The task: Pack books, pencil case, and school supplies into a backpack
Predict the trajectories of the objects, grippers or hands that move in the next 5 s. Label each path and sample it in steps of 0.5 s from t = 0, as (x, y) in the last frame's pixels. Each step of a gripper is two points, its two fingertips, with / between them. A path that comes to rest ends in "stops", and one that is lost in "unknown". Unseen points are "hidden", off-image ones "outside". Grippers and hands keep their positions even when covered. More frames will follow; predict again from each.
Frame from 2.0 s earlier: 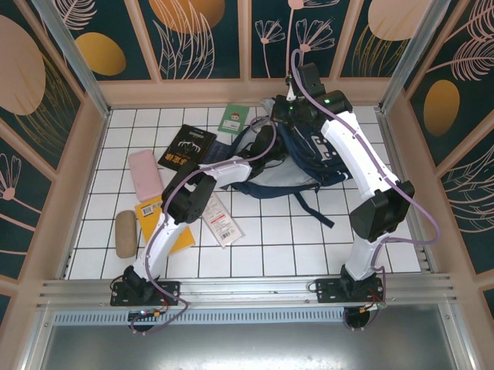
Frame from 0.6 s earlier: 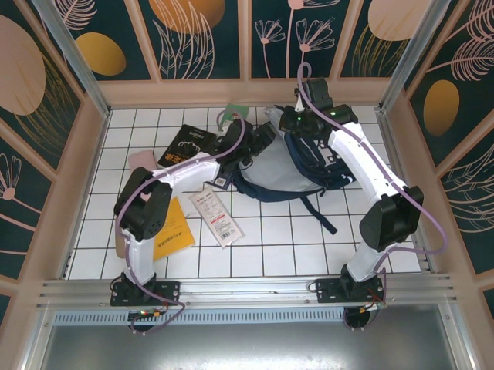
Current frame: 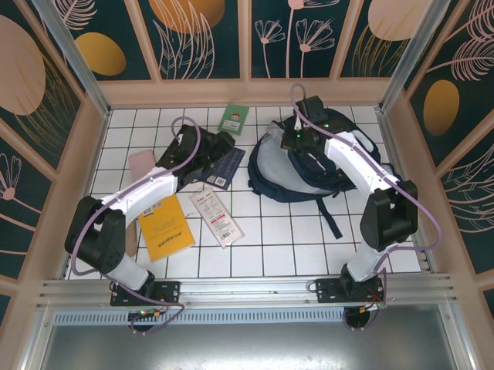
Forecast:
dark blue book: (219, 165) (219, 165) (219, 165) (219, 165) (219, 165) (219, 165) (218, 166) (215, 163) (220, 160) (227, 145) (233, 126)
black book with gold lettering: (187, 150) (187, 150) (184, 146) (182, 143) stops
left gripper: (228, 139)/(232, 148) (202, 159)/(204, 166) (196, 154)/(196, 160) (189, 149)/(188, 154) (191, 150)/(188, 156) (206, 158)/(201, 170) (208, 163)/(201, 174) (207, 163)/(201, 175) (211, 160)/(199, 175) (214, 148)/(201, 167) (217, 132)/(207, 154)
right gripper: (282, 141)/(283, 146) (264, 150)/(266, 159) (247, 155)/(250, 164) (230, 161)/(233, 170) (227, 163)/(231, 172) (229, 166)/(233, 175) (231, 164)/(234, 175) (228, 160)/(232, 170) (227, 161)/(229, 167) (231, 151)/(232, 154) (238, 134)/(239, 137)

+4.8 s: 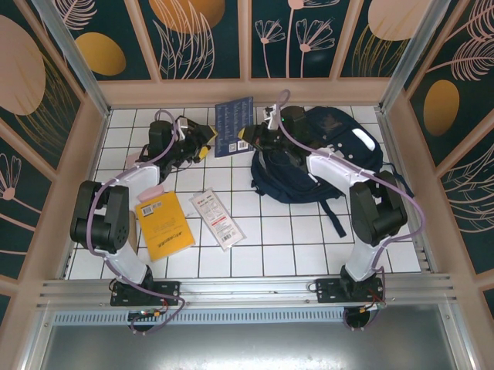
dark blue book: (234, 126) (231, 126) (232, 125) (232, 125) (232, 126) (231, 128) (230, 132) (229, 134) (229, 137) (229, 138) (232, 142)
left gripper: (215, 133)/(205, 155) (218, 130)/(208, 154) (220, 128)/(210, 152) (220, 127)/(211, 147) (219, 128)/(213, 141) (218, 132)/(216, 135) (217, 136)/(215, 139) (217, 138)/(215, 141) (217, 139)/(215, 142) (218, 141)/(216, 144) (220, 143)/(219, 146)
right gripper: (239, 134)/(239, 137) (237, 134)/(237, 137) (237, 133)/(238, 136) (238, 133)/(240, 137) (249, 136)/(251, 143) (266, 141)/(270, 152) (277, 160)/(282, 171) (277, 167)/(284, 178) (274, 164)/(282, 175) (274, 167)/(281, 177) (276, 163)/(279, 167)

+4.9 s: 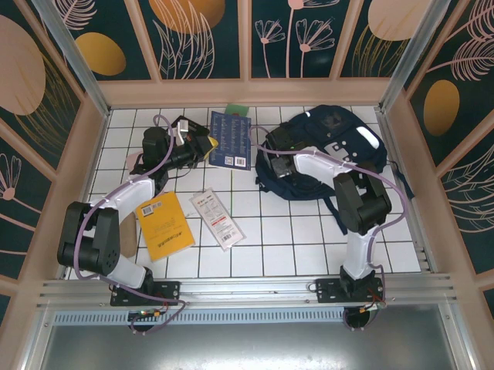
navy backpack: (321, 153) (294, 151) (292, 148) (293, 147) (294, 149) (298, 153) (303, 157) stops
dark blue book: (230, 140) (242, 147) hidden hidden hidden hidden hidden hidden hidden hidden hidden
black book with gold lettering: (178, 141) (178, 141) (178, 141) (178, 141) (178, 141) (178, 141) (178, 141) (183, 148) (188, 154) (193, 161) (193, 161)
left gripper: (218, 142)/(216, 145) (231, 147)/(229, 150) (263, 143)/(263, 147) (281, 140)/(282, 145) (271, 138)/(272, 145) (239, 136)/(237, 144) (207, 133)/(202, 143) (206, 137)/(198, 150) (205, 141)/(194, 156) (204, 144)/(190, 162) (186, 159)/(180, 170)
right gripper: (276, 170)/(280, 175) (274, 131)/(276, 135) (277, 120)/(278, 124) (281, 118)/(282, 122) (283, 123)/(284, 127) (280, 135)/(281, 139) (278, 146)/(279, 151) (267, 148)/(269, 154) (257, 150)/(259, 158) (246, 152)/(249, 161) (219, 153)/(222, 162)

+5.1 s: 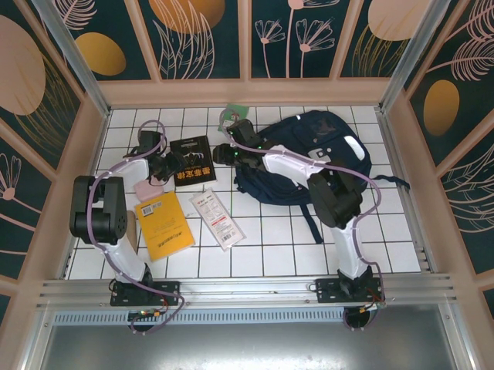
black book with gold lettering: (193, 161) (193, 161) (194, 160) (194, 160) (193, 160) (193, 160) (214, 112) (209, 110) (204, 112) (201, 120) (200, 128)
left gripper: (183, 162)/(178, 171) (183, 164)/(177, 174) (182, 165)/(176, 177) (184, 166)/(176, 178) (185, 165)/(176, 178) (187, 165)/(176, 179) (192, 128)/(179, 156) (194, 122)/(184, 151) (195, 120)/(190, 135) (193, 125)/(191, 130) (193, 131)/(191, 135)
right gripper: (214, 153)/(217, 163) (212, 156)/(216, 166) (211, 159)/(214, 170) (208, 162)/(211, 172) (205, 165)/(207, 173) (201, 168)/(204, 175) (222, 129)/(223, 133) (216, 127)/(217, 130) (210, 128)/(211, 133) (229, 130)/(232, 139) (244, 147)/(248, 155)

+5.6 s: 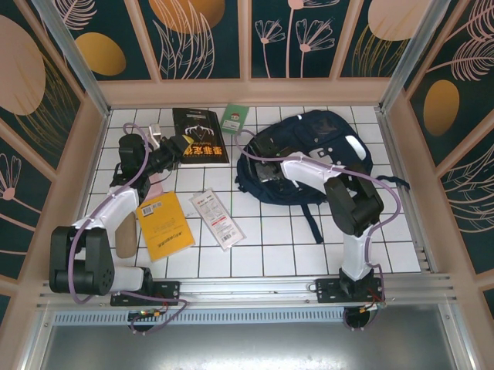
navy backpack: (305, 157) (302, 155) (294, 151) (288, 148) (286, 148) (289, 150) (295, 155) (302, 159) (306, 161) stops
black book with gold lettering: (200, 136) (218, 146) (259, 149) (284, 151) (291, 152) (292, 152) hidden hidden hidden hidden hidden
yellow book: (164, 226) (164, 226) (164, 226) (164, 226) (164, 226) (164, 226) (164, 226) (164, 226) (169, 220) (181, 205) (186, 199)
clear stationery packet: (218, 219) (218, 219) (218, 219) (218, 219) (218, 219) (218, 219) (218, 219) (218, 219) (221, 216) (229, 210) (232, 207)
left gripper: (193, 140)/(191, 143) (211, 148)/(209, 152) (250, 149)/(249, 153) (275, 150)/(275, 154) (283, 147)/(281, 160) (271, 153)/(266, 172) (237, 174)/(232, 188) (204, 195)/(197, 205) (189, 200)/(181, 209) (203, 183)/(192, 193) (198, 182)/(189, 192)
right gripper: (259, 172)/(263, 177) (262, 146)/(265, 150) (272, 128)/(274, 132) (276, 119)/(277, 123) (280, 118)/(281, 122) (279, 124)/(280, 128) (265, 136)/(266, 142) (251, 149)/(253, 156) (238, 159)/(241, 167) (226, 164)/(229, 173) (213, 168)/(217, 178)

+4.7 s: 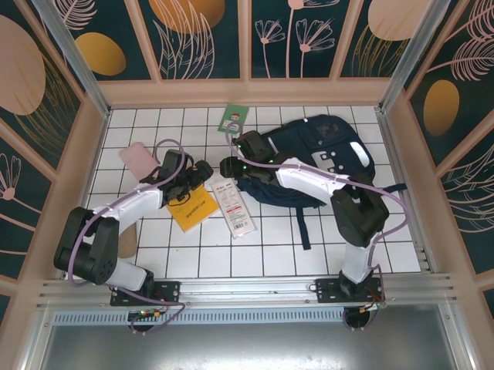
yellow book: (186, 199) (186, 199) (186, 199) (186, 199) (189, 196) (193, 191) (194, 190) (193, 187) (190, 183) (188, 181) (188, 177)
clear stationery packet: (232, 207) (232, 207) (232, 207) (233, 207) (236, 203) (240, 197) stops
left gripper: (208, 177)/(196, 187) (191, 186)/(184, 196) (189, 201)/(180, 213) (188, 204)/(177, 218) (189, 201)/(178, 216) (191, 197)/(181, 213) (190, 196)/(180, 212) (189, 192)/(182, 207) (189, 186)/(186, 197) (187, 186)/(186, 190) (187, 184)/(186, 187)
right gripper: (222, 166)/(225, 176) (208, 170)/(211, 180) (197, 179)/(202, 189) (195, 184)/(200, 194) (197, 182)/(202, 192) (201, 178)/(205, 187) (201, 177)/(206, 186) (201, 176)/(205, 185) (200, 175)/(204, 185) (211, 162)/(215, 172) (240, 151)/(245, 162)

